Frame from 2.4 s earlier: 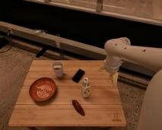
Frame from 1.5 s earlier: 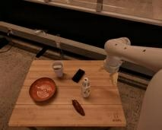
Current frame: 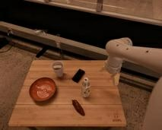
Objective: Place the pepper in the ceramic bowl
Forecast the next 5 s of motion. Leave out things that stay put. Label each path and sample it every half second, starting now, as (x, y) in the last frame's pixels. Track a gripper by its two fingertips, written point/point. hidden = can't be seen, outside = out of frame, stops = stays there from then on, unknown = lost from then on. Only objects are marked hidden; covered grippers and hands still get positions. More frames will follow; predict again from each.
robot's right gripper: (114, 87)/(101, 74) (117, 98)/(103, 83) (110, 112)/(94, 96) (102, 117)/(85, 103) (101, 118)/(84, 103) (98, 116)/(78, 106) (91, 113)/(71, 109) (83, 109)/(64, 111) (81, 107)/(63, 110) (83, 104)/(66, 105) (84, 106)/(67, 107)

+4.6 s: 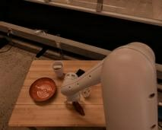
dark red pepper: (78, 107) (78, 107) (78, 107) (78, 109) (76, 112) (67, 111) (50, 112) (32, 113) (22, 109) (22, 99) (24, 96)
robot's right gripper: (83, 104)/(66, 105) (85, 106)/(68, 107) (83, 108)/(72, 108) (78, 107)/(76, 107) (77, 107)/(76, 107) (69, 105)/(68, 105) (49, 106)/(48, 106) (29, 109)/(27, 110) (22, 107)/(20, 107) (23, 96)/(21, 96) (25, 92)/(24, 93)

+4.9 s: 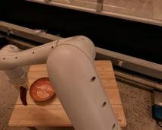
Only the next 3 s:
dark red pepper: (24, 96) (24, 95) (34, 92) (38, 91) (38, 91) (40, 90) (41, 90)
robot's right gripper: (25, 93)/(24, 93) (25, 92)/(24, 93) (36, 89)/(34, 89) (42, 88)/(37, 89) (47, 87)/(32, 90) (48, 85)/(33, 87) (49, 84)/(34, 86)

